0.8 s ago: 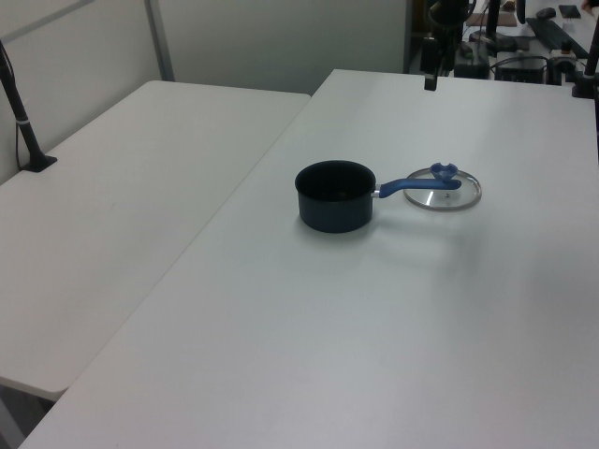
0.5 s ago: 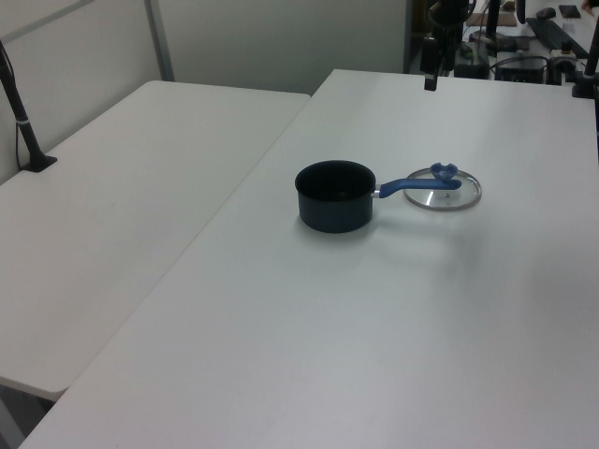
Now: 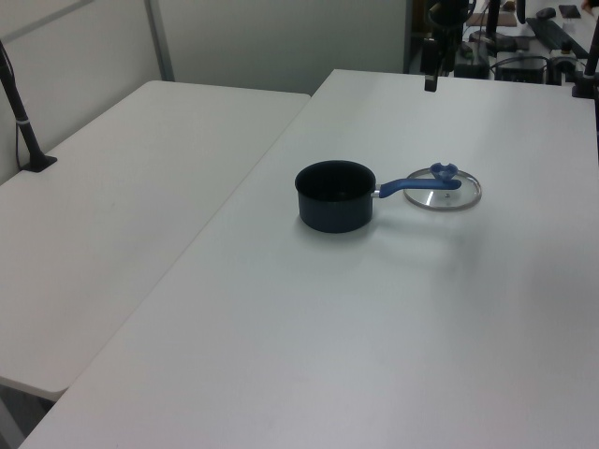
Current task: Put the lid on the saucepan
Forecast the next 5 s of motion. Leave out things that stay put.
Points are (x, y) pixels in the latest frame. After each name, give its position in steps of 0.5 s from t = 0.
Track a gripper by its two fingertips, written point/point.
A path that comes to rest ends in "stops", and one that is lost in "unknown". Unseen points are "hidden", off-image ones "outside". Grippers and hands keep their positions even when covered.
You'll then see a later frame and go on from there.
robot gripper: (431, 90)/(444, 76) (430, 92)/(444, 76) (432, 95)/(445, 76) (437, 108)/(447, 88) (450, 138)/(451, 115) (455, 168)/(453, 143) (452, 175)/(448, 149) (449, 176)/(446, 149) (447, 178)/(445, 151) (447, 179)/(445, 157) (446, 179)/(445, 166)

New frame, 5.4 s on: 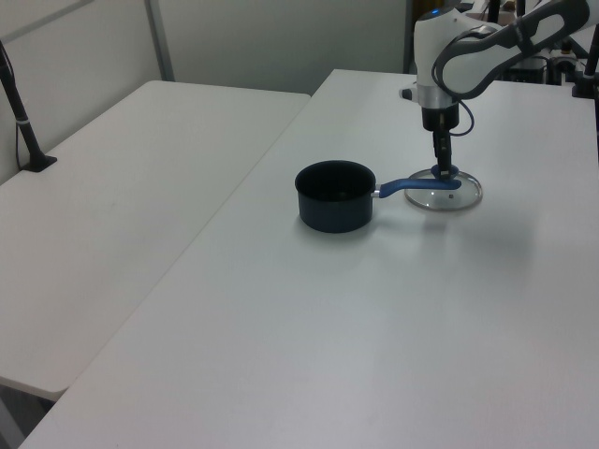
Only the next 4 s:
glass lid with blue knob: (444, 187) (433, 171) (405, 131) (356, 148) (339, 164) (336, 171) (334, 177) stops
robot gripper: (445, 179)/(445, 167) (434, 166)/(436, 153) (407, 125)/(410, 113) (357, 142)/(363, 130) (339, 157)/(347, 145) (335, 161)/(344, 145) (333, 163)/(344, 141) (381, 117)/(394, 97) (414, 96)/(429, 76)

